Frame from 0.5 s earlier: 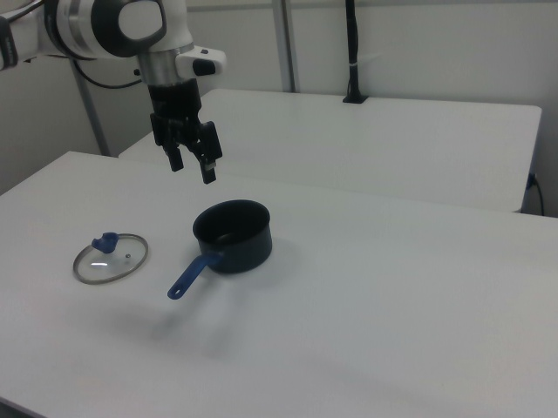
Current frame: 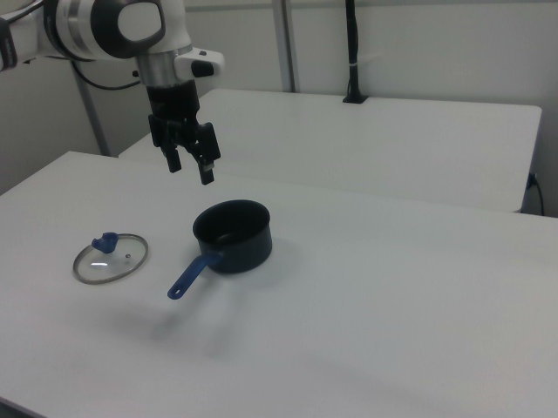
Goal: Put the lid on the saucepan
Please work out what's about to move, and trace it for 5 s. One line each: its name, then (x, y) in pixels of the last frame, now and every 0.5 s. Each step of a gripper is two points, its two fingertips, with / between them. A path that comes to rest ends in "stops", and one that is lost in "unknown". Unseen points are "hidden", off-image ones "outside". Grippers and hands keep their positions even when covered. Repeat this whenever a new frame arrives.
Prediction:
glass lid with blue knob: (111, 258) (111, 258) (111, 258) (111, 258) (111, 258) (111, 258) (111, 258) (110, 258) (108, 258) (107, 258) (114, 246)
gripper: (208, 182)/(179, 171) (206, 183)/(176, 170) (192, 187)/(162, 176) (144, 180)/(116, 168) (114, 210)/(89, 199) (108, 235)/(86, 227) (114, 245)/(94, 237) (120, 245)/(103, 237) (117, 247)/(100, 240) (115, 247)/(100, 241) (110, 237)/(95, 231)

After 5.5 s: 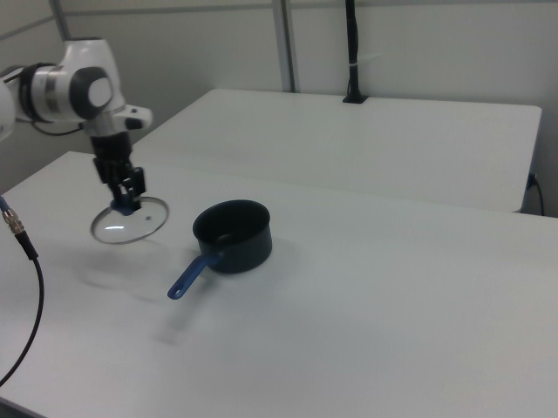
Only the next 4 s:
glass lid with blue knob: (130, 219) (166, 219) (202, 219) (221, 219) (226, 219) (230, 219) stops
gripper: (137, 209)/(122, 202) (186, 196)/(171, 188) (216, 205)/(202, 196) (230, 210)/(216, 201) (236, 210)/(223, 200) (237, 211)/(225, 201) (240, 207)/(220, 191) (223, 181)/(198, 168) (213, 178)/(180, 167)

